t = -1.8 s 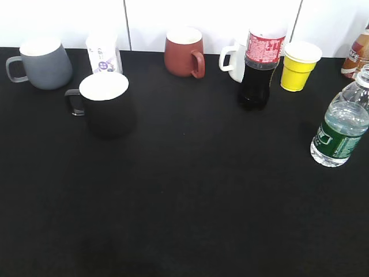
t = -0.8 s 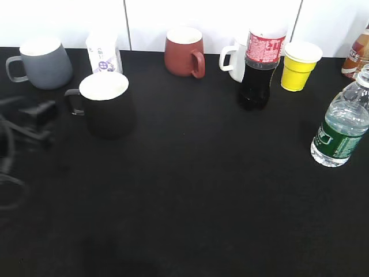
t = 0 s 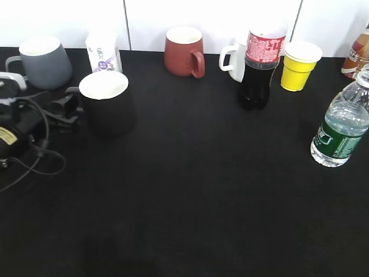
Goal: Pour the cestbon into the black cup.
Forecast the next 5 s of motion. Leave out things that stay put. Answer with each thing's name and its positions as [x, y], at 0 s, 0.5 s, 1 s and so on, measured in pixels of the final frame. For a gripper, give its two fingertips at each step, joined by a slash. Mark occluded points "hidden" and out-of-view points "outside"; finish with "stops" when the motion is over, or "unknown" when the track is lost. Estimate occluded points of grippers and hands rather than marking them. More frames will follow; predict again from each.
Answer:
black mug with white interior: [106, 104] [116, 94] [133, 78] [135, 75] [137, 71] [137, 70] [137, 70] [181, 96] [247, 129] [269, 132] [278, 142]
green-label Cestbon water bottle: [343, 121] [343, 121] [343, 121] [343, 121] [343, 121] [343, 121] [343, 120] [346, 77] [349, 25] [349, 33] [346, 35]
robot's left gripper: [49, 99]/[72, 100] [84, 88]/[93, 90] [119, 54]/[121, 55] [121, 42]/[123, 42] [121, 46]/[123, 47] [121, 47]/[123, 48] [121, 47]/[123, 48] [156, 63]/[158, 64] [253, 84]/[256, 87] [257, 88]/[259, 90] [262, 97]/[264, 100]
robot's right gripper: outside outside outside outside [362, 131]/outside [333, 145]/outside [311, 126]/[338, 124] [313, 110]/[339, 103] [312, 47]/[336, 12] [323, 49]/[336, 9] [330, 38]/outside

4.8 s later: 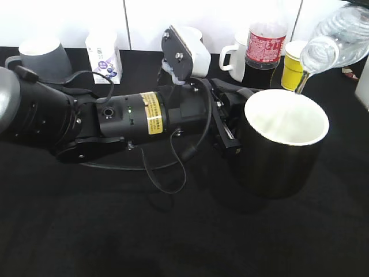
black mug with white interior: [278, 142] [278, 143] [277, 141] [216, 91] [133, 79] [116, 93] stops
green-label Cestbon water bottle: [348, 33] [344, 38] [342, 33] [347, 23] [349, 20] [349, 20] [347, 31] [339, 65] [333, 87] stops
robot's left gripper: [262, 97]/[264, 99] [262, 98]/[264, 100] [260, 96]/[262, 99] [207, 59]/[210, 60] [97, 60]/[99, 60] [92, 78]/[94, 78] [82, 85]/[93, 85] [60, 68]/[72, 71] [60, 59]/[73, 63] [53, 84]/[65, 87] outside
robot's right gripper: [330, 39]/outside [333, 36]/outside [334, 31]/outside [318, 30]/[344, 23] [319, 28]/[345, 22] [319, 28]/[345, 22] [319, 28]/[345, 22] [306, 83]/[330, 78] [305, 98]/[328, 96] [322, 128]/[358, 126] outside

